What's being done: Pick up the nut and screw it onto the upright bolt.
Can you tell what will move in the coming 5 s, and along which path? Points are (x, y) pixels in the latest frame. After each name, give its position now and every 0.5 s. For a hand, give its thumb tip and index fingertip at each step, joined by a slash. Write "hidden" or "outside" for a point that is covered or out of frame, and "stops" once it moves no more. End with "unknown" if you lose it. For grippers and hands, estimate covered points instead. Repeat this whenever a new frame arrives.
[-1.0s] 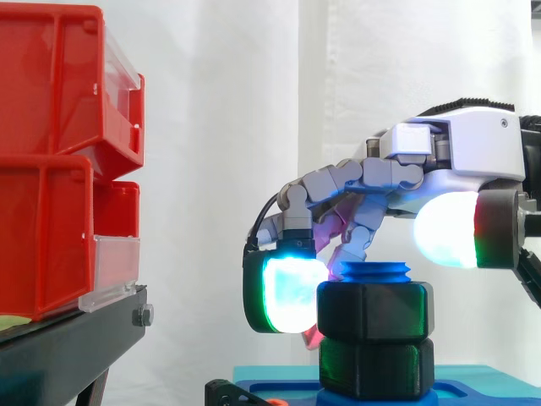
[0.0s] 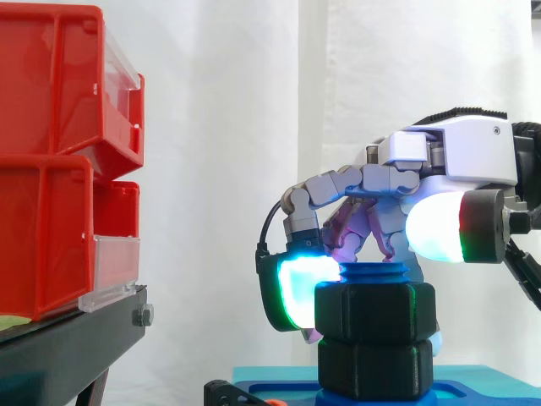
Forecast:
five-fingered robot hand: (425, 230)/(308, 315) (423, 195)/(313, 292) (433, 185)/(289, 277) (447, 242)/(290, 292) (450, 299)/(298, 315) (446, 310)/(292, 325) (475, 347)/(298, 364) (475, 350)/(302, 367) (464, 346)/(304, 364) (452, 328)/(299, 356) (442, 312)/(294, 350)

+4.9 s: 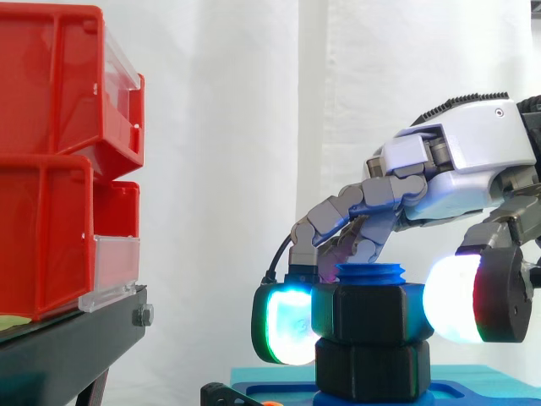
five-fingered robot hand: (442, 313)/(294, 350) (441, 309)/(295, 349) (441, 306)/(295, 347) (424, 253)/(272, 300) (434, 148)/(279, 210) (448, 92)/(313, 173) (448, 75)/(342, 178) (447, 58)/(364, 179) (442, 40)/(361, 163) (438, 21)/(358, 148) (438, 21)/(359, 150)

